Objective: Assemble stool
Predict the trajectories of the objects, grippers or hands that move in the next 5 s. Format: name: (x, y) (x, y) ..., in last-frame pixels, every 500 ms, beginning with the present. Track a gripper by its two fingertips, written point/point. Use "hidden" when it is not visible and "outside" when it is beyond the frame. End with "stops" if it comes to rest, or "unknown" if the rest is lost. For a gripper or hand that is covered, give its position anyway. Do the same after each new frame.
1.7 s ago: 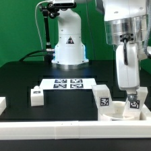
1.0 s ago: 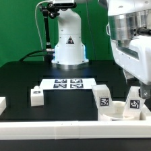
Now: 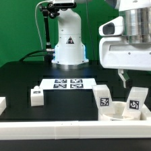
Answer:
white stool leg: (135, 103) (135, 103) (135, 103) (135, 103) (135, 103) (134, 104) (133, 104) (131, 105) (130, 105) (128, 106) (128, 106)
gripper: (132, 88)/outside (129, 91)/outside (129, 93)/outside (130, 95)/(150, 89) (134, 98)/(141, 91) (128, 101)/(131, 93) (127, 99)/(130, 95) (121, 98)/(131, 95) (119, 97)/(133, 96) (117, 97)/(134, 96) (99, 82)/(128, 82)

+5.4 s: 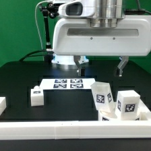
white stool leg: (37, 96) (37, 96) (37, 96) (37, 96) (37, 96) (37, 96) (37, 96) (37, 96) (37, 96) (37, 96) (39, 94)
gripper: (85, 75)/(114, 76) (71, 72)/(101, 71) (29, 73)/(58, 73) (27, 80)/(54, 80) (17, 94)/(41, 94) (23, 94)/(47, 93) (23, 94)/(46, 93) (21, 96)/(44, 95) (22, 95)/(45, 96) (24, 96)/(47, 97) (27, 101)/(49, 100)

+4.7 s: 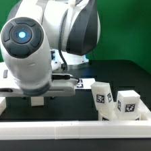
white stool leg: (37, 96) (40, 92) (43, 87) (47, 81) (58, 71) (70, 60) (80, 56) (95, 56) (110, 53) (132, 52) (134, 62)
gripper: (26, 98)/(49, 98) (29, 101)/(47, 100) (32, 100)/(43, 99) (46, 80)/(59, 81) (55, 77)/(68, 78) (62, 70)/(76, 71) (70, 57)/(84, 58) (88, 52)/(103, 52) (104, 49)/(119, 48) (129, 48)/(144, 47) (128, 56)/(142, 56)

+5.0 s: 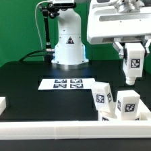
white stool leg: (134, 62) (133, 69) (133, 76) (133, 83) (132, 85) (133, 87) (138, 88) (137, 88) (133, 86) (131, 88) (131, 90)
gripper: (128, 56)/(142, 56) (128, 63)/(143, 63) (128, 69)/(142, 69) (127, 78)/(141, 77) (127, 79)/(141, 79) (128, 81)/(142, 81) (133, 82)/(147, 82) (133, 82)/(147, 82) (128, 79)/(142, 79) (126, 81)/(140, 81) (126, 85)/(140, 85)

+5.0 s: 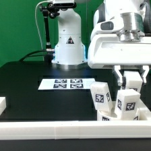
gripper: (126, 85)/(140, 85) (123, 86)/(137, 86) (118, 87)/(142, 87) (119, 80)/(145, 80) (121, 76)/(148, 75) (119, 73)/(147, 73) (121, 75)/(148, 74) (120, 75)/(147, 74) (123, 77)/(150, 76) (119, 82)/(147, 81) (124, 82)/(139, 82)

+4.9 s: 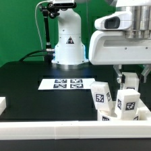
white stool leg: (127, 105) (126, 105) (125, 105) (124, 105) (119, 104) (115, 104) (112, 103) (108, 101) stops
white stool leg: (102, 97) (100, 97) (100, 97) (103, 96) (106, 94) (108, 93) (110, 93) (113, 92) stops
white stool leg: (129, 91) (127, 91) (127, 91) (129, 92) (133, 93) (135, 94) (137, 95) (137, 96) stops
gripper: (124, 82)/(140, 82) (121, 83)/(136, 83) (121, 82)/(136, 83) (122, 82)/(135, 84) (125, 82)/(135, 85) (128, 83)/(134, 86) (132, 83)/(135, 86) (135, 84)/(134, 87) (136, 78)/(137, 85) (135, 75)/(144, 81) (132, 74)/outside

